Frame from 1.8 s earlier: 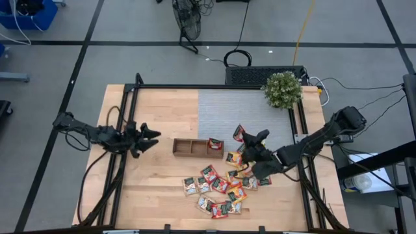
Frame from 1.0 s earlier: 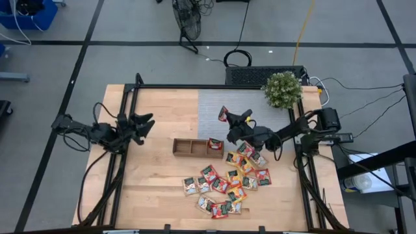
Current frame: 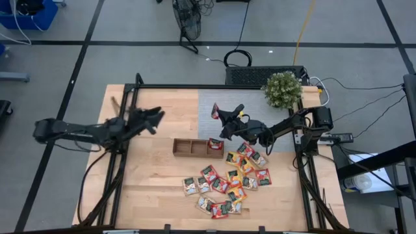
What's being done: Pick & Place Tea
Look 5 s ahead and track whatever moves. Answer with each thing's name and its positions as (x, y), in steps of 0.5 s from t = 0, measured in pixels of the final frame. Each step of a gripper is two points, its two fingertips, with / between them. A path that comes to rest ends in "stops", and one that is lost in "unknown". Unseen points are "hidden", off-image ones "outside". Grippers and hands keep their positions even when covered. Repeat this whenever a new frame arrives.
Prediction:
red tea packet: (216, 111) (212, 116) (212, 115) (211, 115) (204, 118) (193, 128) hidden hidden hidden hidden (213, 145)
robot's left gripper: (164, 107)/(167, 112) (203, 110)/(206, 114) (207, 112)/(212, 115) (209, 114)/(210, 114) (198, 111)/(198, 111) (201, 142)/(201, 142) (210, 144)/(210, 144) (215, 143)/(215, 143) (214, 146)/(214, 146) (214, 142)/(214, 142) (214, 140)/(214, 143)
robot's right gripper: (216, 110)/(216, 110) (214, 116)/(214, 116) (214, 114)/(214, 114) (214, 114)/(214, 114) (214, 119)/(215, 118) (224, 117)/(224, 115) (228, 117)/(229, 115) stops

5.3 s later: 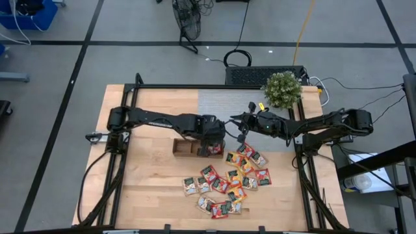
robot's left gripper: (214, 135)/(213, 138) (214, 144)/(214, 146) (214, 151)/(214, 151) (214, 153)/(214, 153) (214, 149)/(214, 149) (215, 144)/(215, 144) (216, 143)/(216, 145) (211, 131)/(211, 133) (199, 128)/(199, 130) stops
robot's right gripper: (229, 118)/(229, 116) (229, 118)/(229, 117) (229, 119)/(230, 117) (229, 119)/(229, 117) (229, 119)/(230, 117) (229, 119)/(230, 117) (229, 119)/(230, 117) (234, 125)/(235, 123) (248, 154)/(247, 147) (250, 157)/(248, 150) (248, 154)/(248, 153)

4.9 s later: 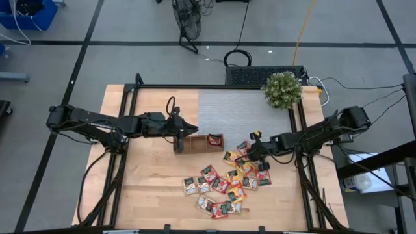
red tea packet: (245, 149) (232, 138) (221, 128) (220, 127) (218, 128) (210, 135) (206, 139) (207, 140) (210, 140) stops
robot's left gripper: (199, 127)/(199, 129) (199, 123)/(200, 125) (211, 122)/(213, 127) (214, 122)/(216, 126) (215, 130)/(215, 130) (207, 142)/(207, 142) (210, 141)/(210, 141) (210, 142)/(210, 142) (212, 142)/(212, 143) (212, 137)/(212, 138) (212, 137)/(213, 138)
robot's right gripper: (249, 154)/(248, 153) (237, 135)/(237, 135) (224, 130)/(224, 130) (223, 130)/(223, 130) (222, 130)/(223, 128) (226, 125)/(226, 123) stops

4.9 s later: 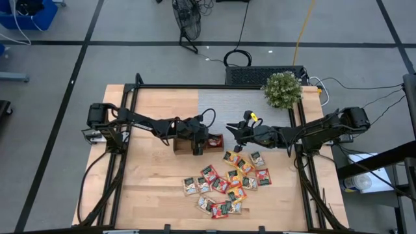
robot's left gripper: (212, 137)/(212, 138) (212, 133)/(212, 138) (212, 131)/(213, 138) (214, 131)/(214, 138) (211, 133)/(212, 138) (216, 146)/(216, 146) (214, 146)/(214, 146) (213, 149)/(213, 149) (213, 144)/(213, 144) (213, 140)/(213, 140) (214, 141)/(214, 141)

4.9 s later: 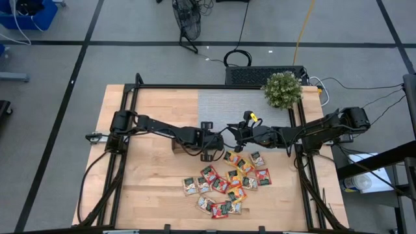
red tea packet: (263, 177) (263, 177) (263, 177) (263, 177) (262, 177) (260, 177) (259, 176) (259, 175) (259, 175) (253, 173) (246, 170)
yellow tea packet: (245, 166) (245, 166) (245, 166) (245, 166) (245, 166) (245, 166) (245, 166) (245, 166) (245, 166) (240, 164) (235, 160)
yellow tea packet: (237, 194) (237, 194) (237, 194) (237, 194) (236, 194) (235, 194) (235, 195) (235, 195) (235, 195) (233, 197) (231, 200)
beige tea packet: (250, 183) (250, 183) (250, 183) (250, 183) (249, 182) (248, 182) (247, 182) (247, 182) (247, 182) (243, 183) (239, 184)
robot's left gripper: (213, 140)/(213, 140) (214, 141)/(214, 143) (213, 134)/(213, 135) (191, 127)/(192, 129) (187, 124)/(187, 127) stops
robot's right gripper: (226, 126)/(226, 124) (226, 126)/(226, 124) (226, 130)/(227, 129) (240, 154)/(240, 151) (264, 175)/(266, 168) (259, 189)/(260, 184) (248, 185)/(247, 178) (263, 177)/(260, 171) (265, 179)/(262, 174) (257, 180)/(255, 176) (250, 177)/(250, 177)

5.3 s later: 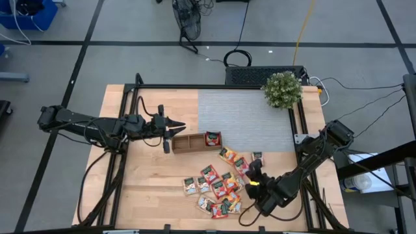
red tea packet: (242, 166) (225, 147) (214, 135) (211, 129) (211, 128) (209, 129) (207, 130) (207, 133) (209, 136) stops
robot's left gripper: (187, 123)/(187, 127) (187, 123)/(187, 126) (191, 122)/(192, 125) (204, 124)/(206, 130) (204, 124)/(207, 130) (205, 127)/(206, 127) (202, 122)/(202, 122) (207, 141)/(207, 141) (212, 137)/(212, 137) (210, 136)/(210, 136) (209, 133)/(210, 136)
robot's right gripper: (246, 171)/(246, 171) (225, 152)/(225, 152) (217, 139)/(217, 139) (213, 134)/(213, 134) (213, 133)/(213, 133) (212, 134)/(212, 134) (213, 137)/(213, 136) (232, 128)/(232, 127) stops

